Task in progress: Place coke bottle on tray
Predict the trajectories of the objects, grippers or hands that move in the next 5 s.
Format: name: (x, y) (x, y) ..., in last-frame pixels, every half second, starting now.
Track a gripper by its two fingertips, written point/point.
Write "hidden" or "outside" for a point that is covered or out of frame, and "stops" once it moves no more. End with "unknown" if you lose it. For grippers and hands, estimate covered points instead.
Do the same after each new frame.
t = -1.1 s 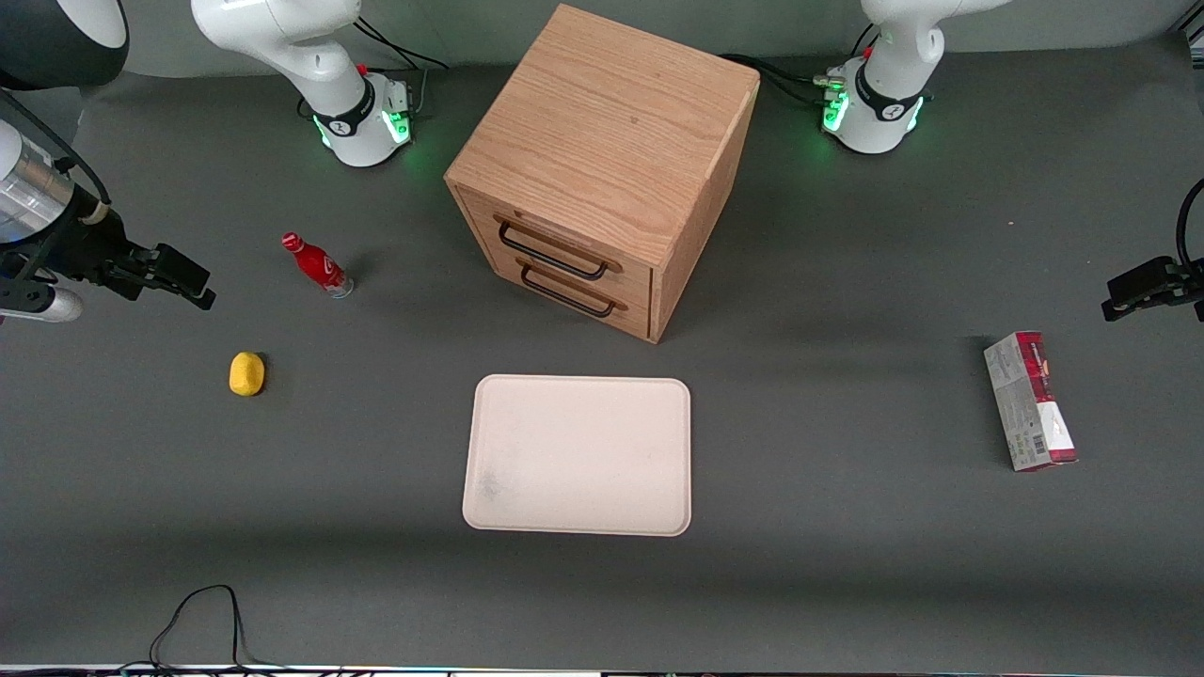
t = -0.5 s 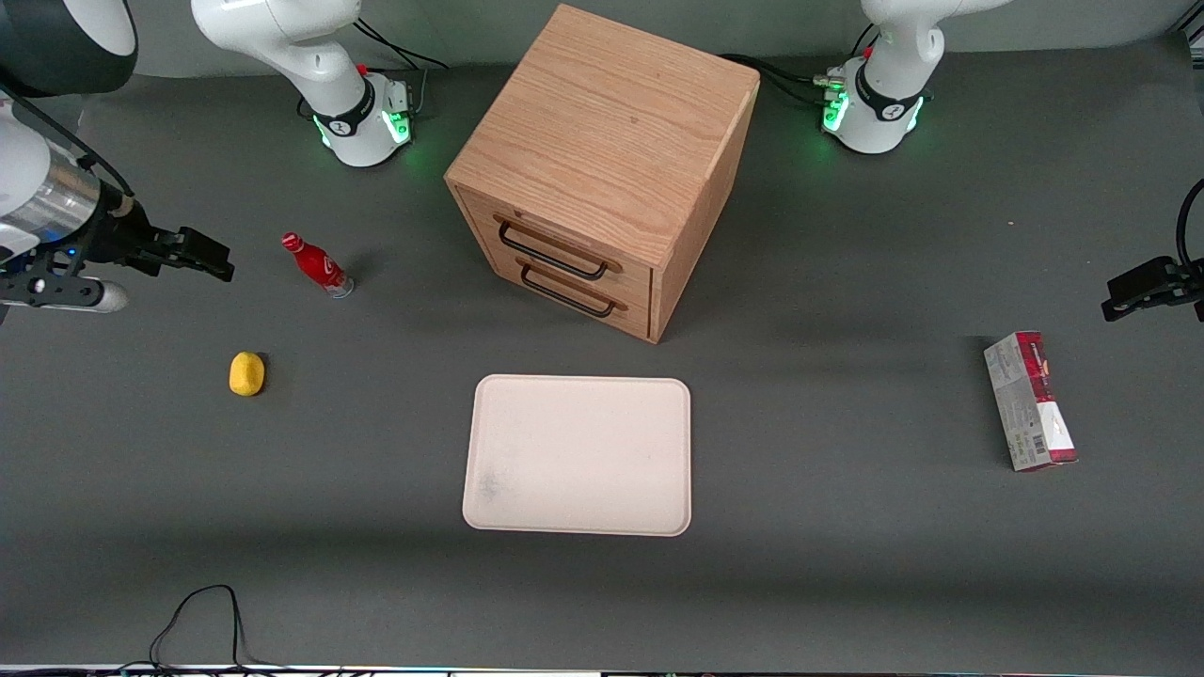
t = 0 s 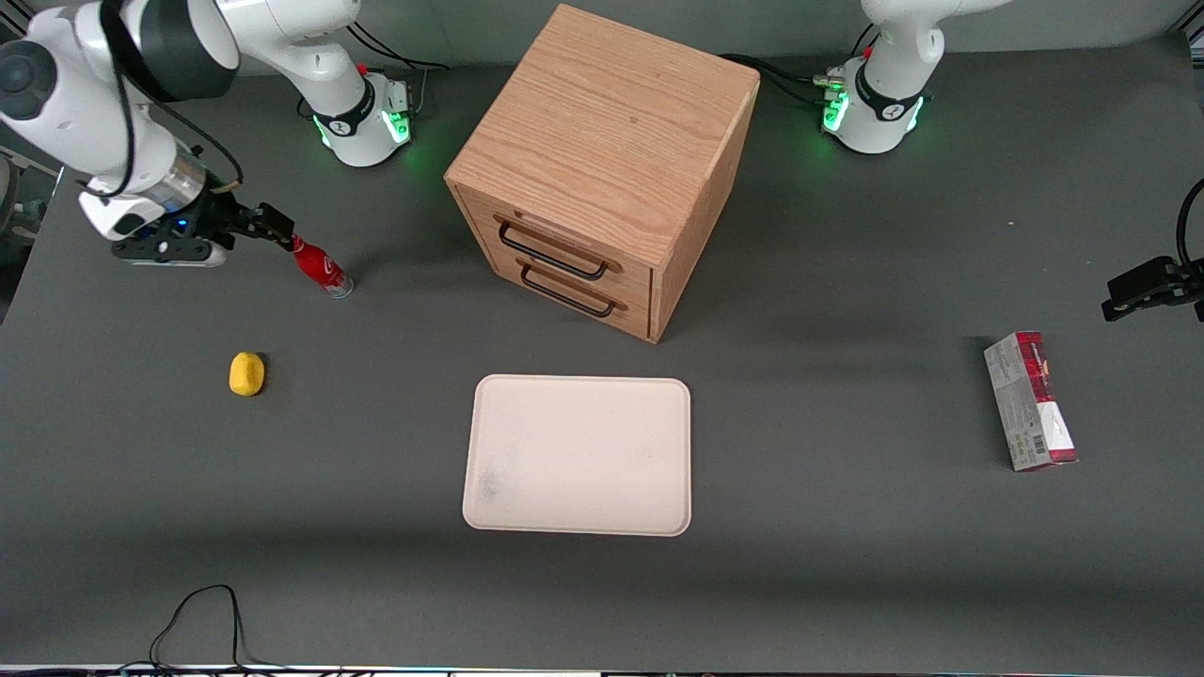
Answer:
red coke bottle: (318, 265) (318, 265) (318, 265) (320, 266) (325, 267) (317, 268) (290, 277) (285, 308) (343, 368) (447, 440) (484, 482)
gripper: (234, 246)/(289, 247) (264, 248)/(313, 248) (277, 248)/(324, 246) (283, 251)/(325, 249) (299, 254)/(315, 253) (292, 255)/(309, 254) (255, 255)/(274, 254) (241, 284)/(265, 281) (305, 350)/(331, 343) (421, 434)/(444, 426) (453, 473)/(474, 465)

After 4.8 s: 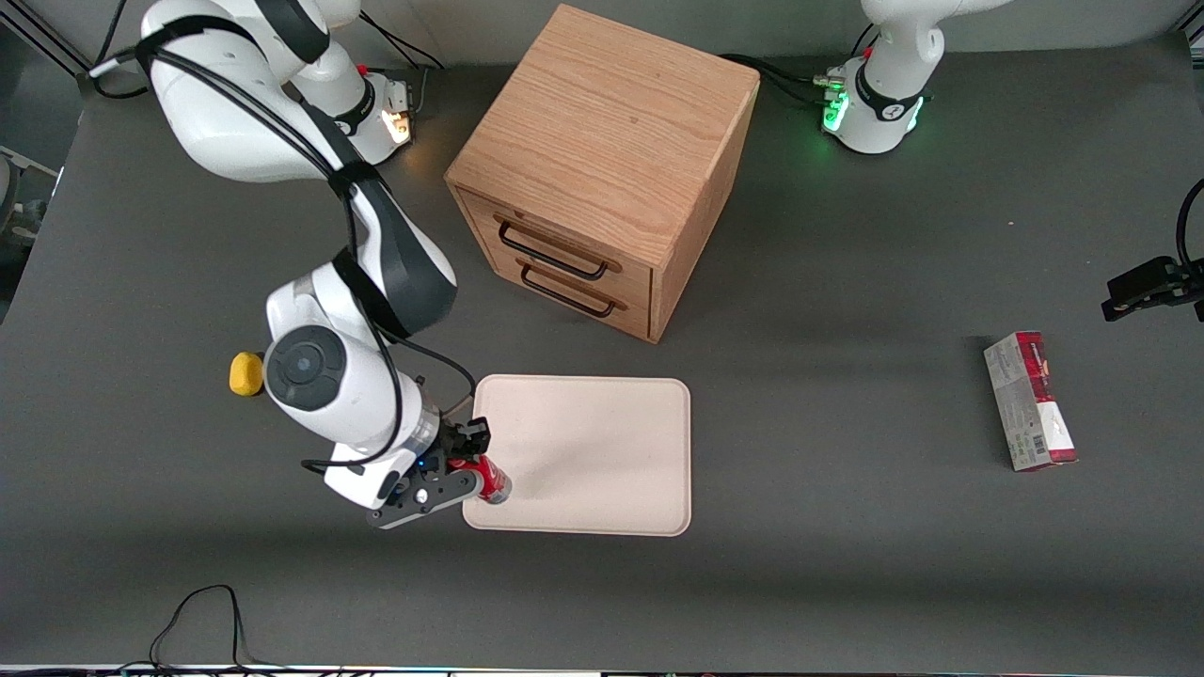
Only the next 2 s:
gripper: (452, 468)/(473, 460) (463, 476)/(483, 469) (456, 485)/(500, 470) (419, 484)/(480, 466) (254, 383)/(320, 377)

